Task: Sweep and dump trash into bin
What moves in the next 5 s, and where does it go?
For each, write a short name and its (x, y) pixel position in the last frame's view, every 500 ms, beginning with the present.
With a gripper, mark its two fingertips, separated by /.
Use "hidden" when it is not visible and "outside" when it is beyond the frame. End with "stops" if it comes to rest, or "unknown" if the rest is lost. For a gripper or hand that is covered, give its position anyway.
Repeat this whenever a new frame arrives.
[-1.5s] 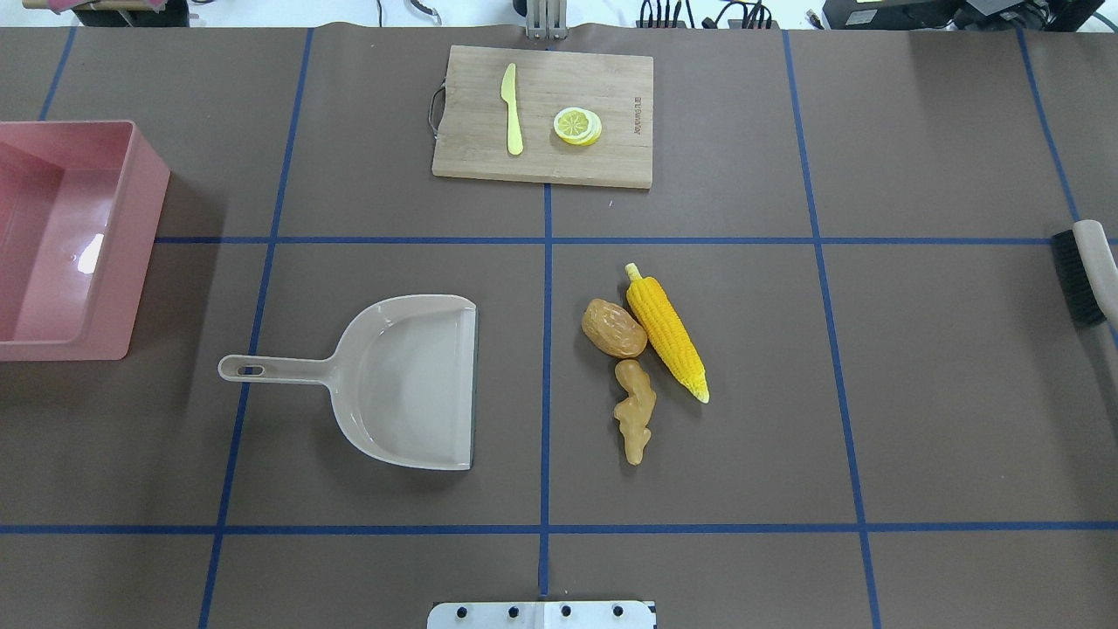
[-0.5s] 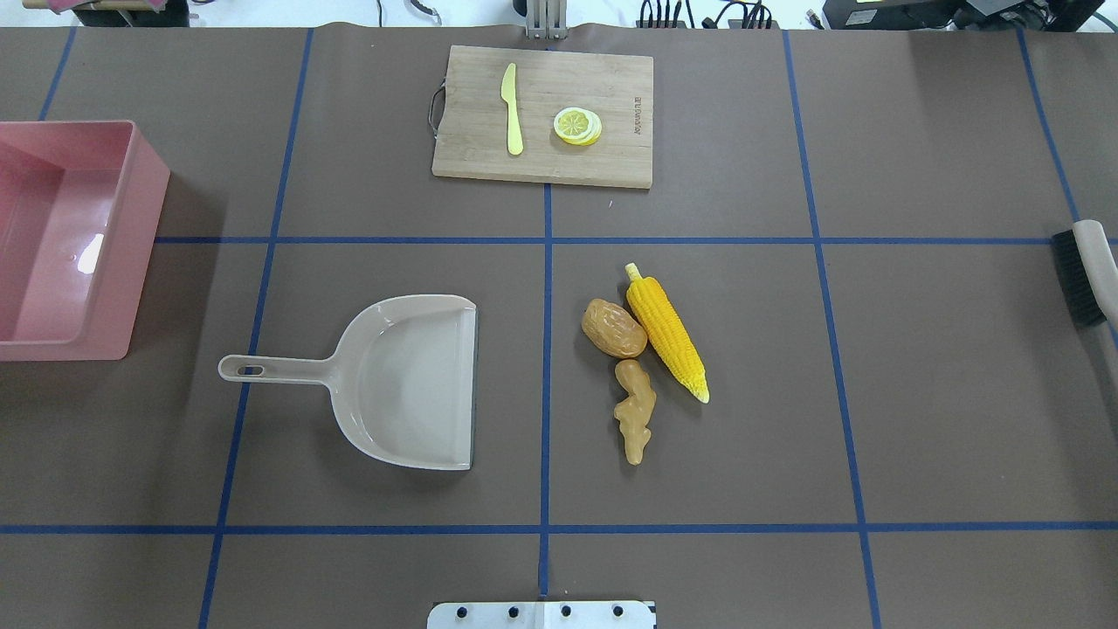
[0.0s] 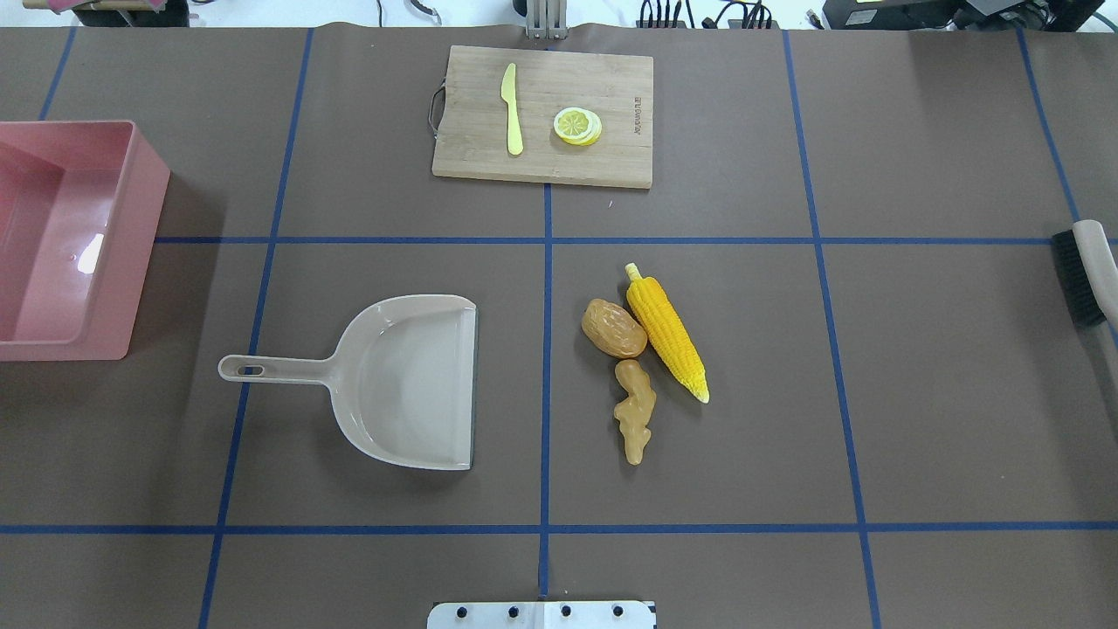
white brush with black bristles: (1099, 301) (1099, 301) (1099, 301) (1099, 301) (1099, 301) (1099, 301) (1097, 297) (1087, 277) (1063, 251) (992, 256) (922, 246)
robot's left gripper: outside outside outside outside (25, 219)/(84, 258) (151, 270)/(185, 331) (220, 300)/(236, 366) (270, 315)/(276, 380) (296, 353)/(296, 421) (268, 374)/(257, 442) (278, 369)/(267, 433)
robot's right gripper: outside outside outside outside outside (1110, 365)/outside (1115, 368)/outside (1106, 353)/outside (1077, 316)/(1097, 316) (1026, 327)/(1045, 326) (922, 314)/(940, 315)

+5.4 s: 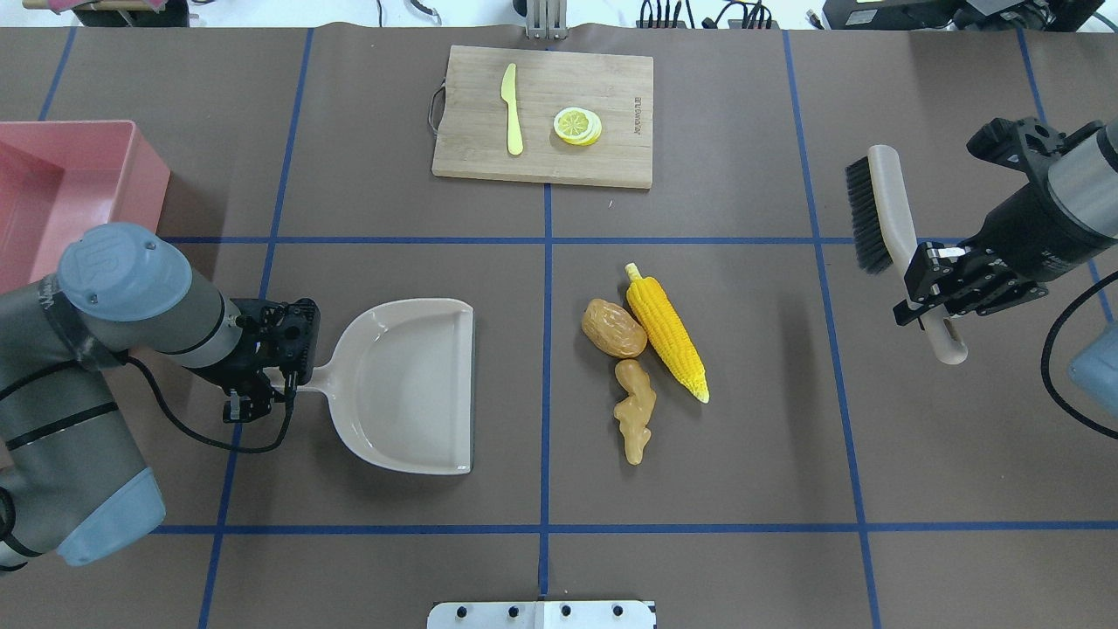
white dustpan: (388, 384) (407, 363) (455, 331) (474, 335) (492, 335) (506, 342) (512, 355) stops
white brush with black bristles: (898, 241) (853, 256) (842, 258) (857, 283) (816, 332) (773, 369) (727, 382) (695, 378) (665, 378) (626, 381) (584, 377)
yellow corn cob: (667, 332) (667, 332) (667, 332) (667, 332) (667, 332) (667, 332) (662, 334) (635, 342) (614, 344) (585, 346) (540, 341)
brown potato: (613, 328) (613, 328) (613, 328) (613, 328) (613, 328) (613, 328) (612, 329) (598, 340) (577, 339) (547, 341) (498, 346)
tan ginger root: (634, 411) (634, 411) (634, 411) (634, 411) (634, 411) (634, 411) (634, 411) (622, 426) (609, 431) (602, 429) (596, 412)
robot's left gripper: (286, 392)/(284, 401) (295, 377)/(295, 378) (352, 342)/(352, 343) (372, 348)/(372, 349) (399, 345)/(399, 345) (406, 360)/(406, 360) stops
robot's right gripper: (895, 315)/(915, 318) (858, 329)/(877, 334) (845, 327)/(864, 332) (872, 356)/(888, 359) (838, 421)/(851, 422) (767, 460)/(781, 461) (735, 459)/(750, 461) (701, 454)/(716, 455) (670, 455)/(685, 456) (618, 467)/(634, 469) (574, 462)/(591, 464)

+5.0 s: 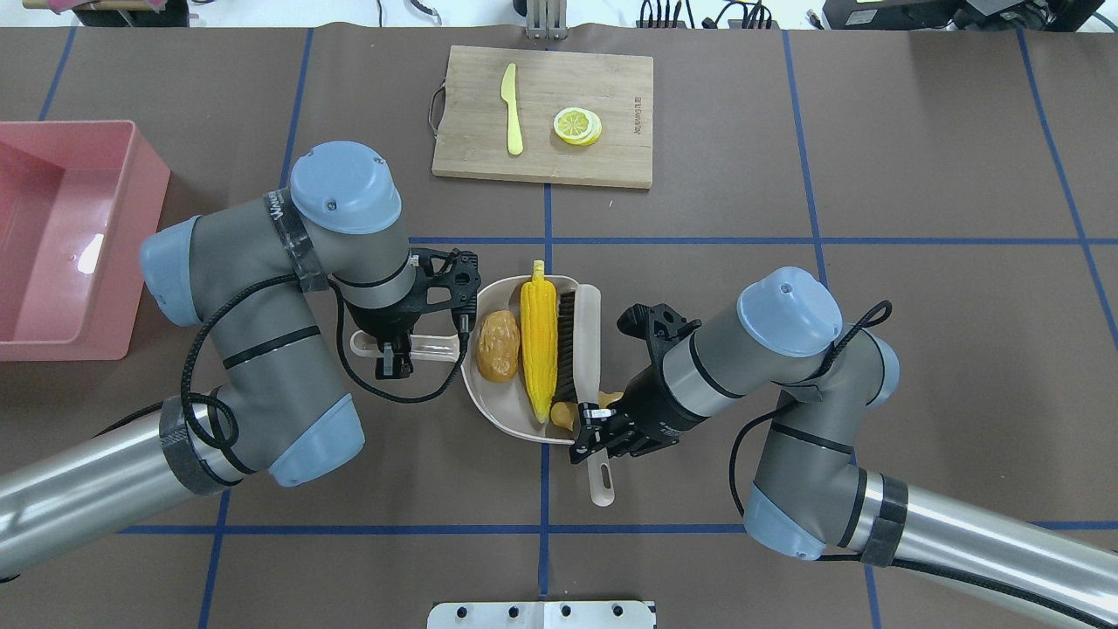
white brush with black bristles: (583, 377) (589, 365) (598, 360) (639, 405) (668, 450) (653, 479) (633, 488) (615, 484) (593, 459) (567, 449) (562, 448)
tan ginger root: (596, 412) (598, 414) (599, 416) (597, 418) (596, 419) (596, 420) (598, 421) (601, 417) (582, 392) (560, 381) (557, 380)
robot's right gripper: (574, 462)/(591, 464) (567, 459)/(585, 462) (605, 433)/(623, 438) (651, 458)/(670, 467) (624, 524)/(643, 536) (604, 560)/(623, 575) (578, 568)/(596, 583) (557, 550)/(575, 563) (544, 531)/(562, 543) (518, 522)/(537, 534) (510, 520)/(529, 532)

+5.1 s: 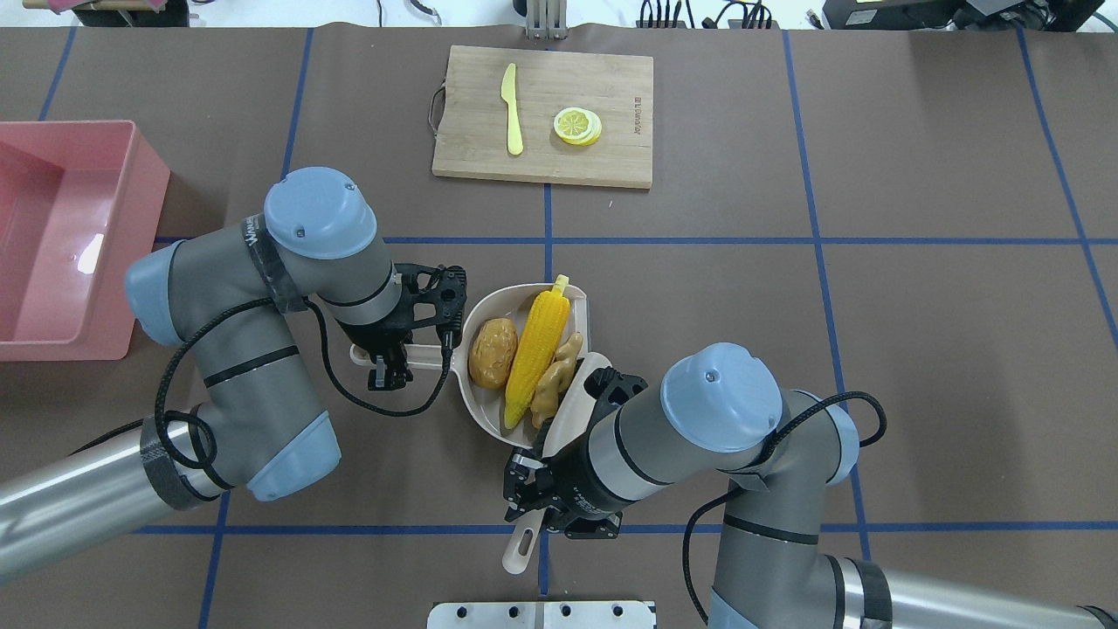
white dustpan: (512, 367) (518, 358) (510, 351) (472, 299) (407, 238) (254, 145) (69, 145) (8, 184) (3, 218) hidden hidden
white brush with black bristles: (561, 447) (578, 428) (624, 386) (724, 306) (815, 265) (922, 269) (1008, 257) (1062, 265) (1074, 266) (1074, 280) (1061, 294)
yellow corn cob: (536, 349) (543, 342) (536, 337) (496, 282) (427, 217) (270, 126) (74, 135) (3, 196) hidden hidden hidden
brown potato: (493, 353) (499, 346) (492, 341) (450, 292) (382, 235) (230, 157) (33, 168) hidden hidden hidden hidden
tan ginger root: (556, 379) (560, 374) (554, 370) (519, 320) (460, 257) (323, 160) (137, 153) (30, 179) (0, 224) hidden hidden
robot's left gripper: (413, 373)/(413, 373) (416, 366)/(416, 367) (411, 365)/(411, 366) (385, 343)/(385, 344) (301, 285)/(301, 286) (164, 231)/(165, 232) outside outside outside outside outside
robot's right gripper: (511, 519)/(530, 531) (534, 495)/(553, 507) (587, 433)/(607, 446) (685, 360)/(705, 369) (804, 343)/(822, 348) (917, 348)/(935, 350) (1027, 335)/(1045, 332) (1098, 340)/(1116, 336) (1096, 333)/(1114, 332) (1099, 349)/(1116, 350) (1081, 363)/(1099, 363)

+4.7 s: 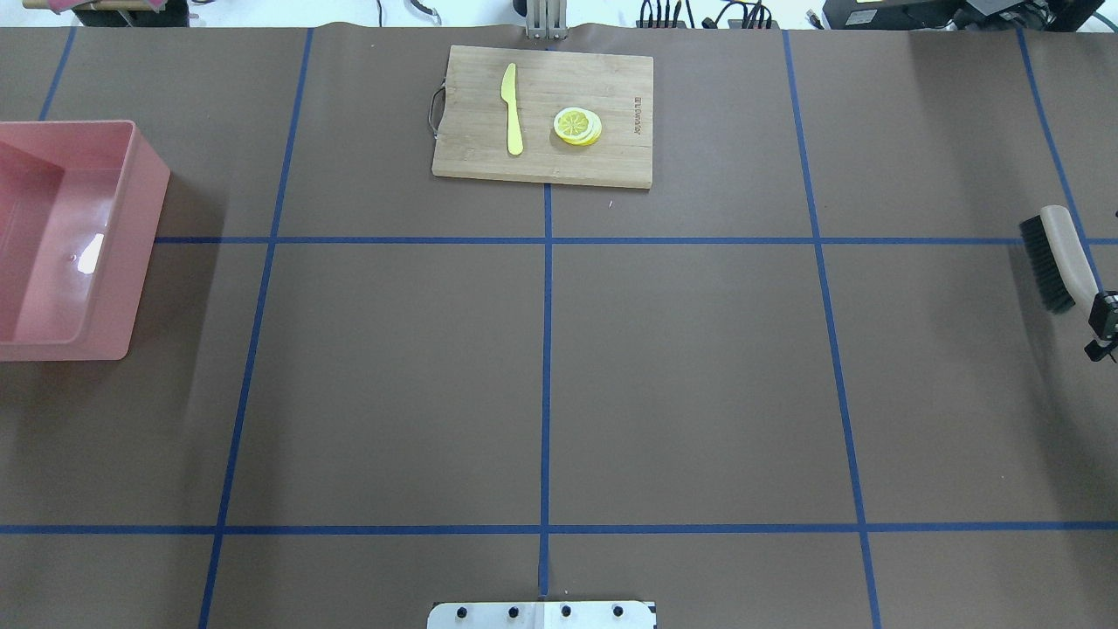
white brush with black bristles: (1074, 287) (1048, 301) (1042, 302) (1037, 302) (1034, 302) stops
robot's left gripper: outside outside outside outside outside outside outside outside outside outside (74, 207)/(74, 207)
robot's right gripper: (1091, 355)/(1109, 356) (1072, 368)/(1090, 368) (1062, 372)/(1080, 371) (1057, 371)/(1075, 371) (1056, 372)/(1074, 371) (1055, 372)/(1073, 371) (1054, 373)/(1072, 372) (1053, 373)/(1071, 373) (1043, 371)/(1082, 370) (1033, 348)/(1096, 346) (1108, 285)/outside

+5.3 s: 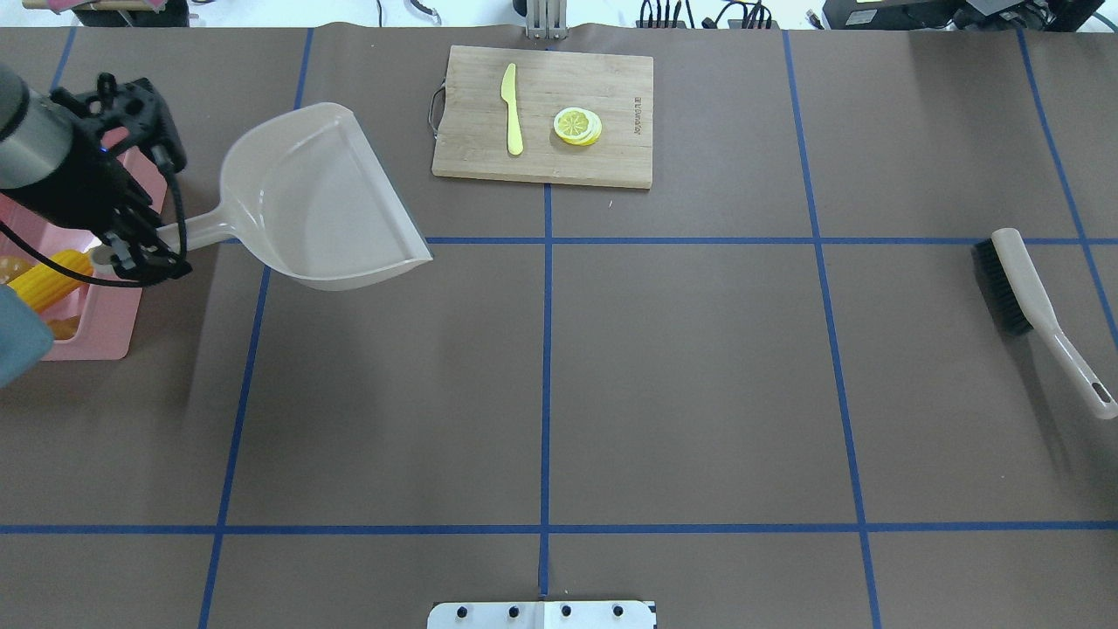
white dustpan: (300, 204) (391, 270) (434, 318) (438, 334) stops
robot's left gripper: (183, 267)/(183, 267) (282, 313)/(282, 313) (333, 352)/(333, 352) (340, 366)/(340, 367) (335, 332)/(334, 388) (295, 259)/(307, 320) (156, 148)/(204, 195) outside/(43, 149) outside outside outside

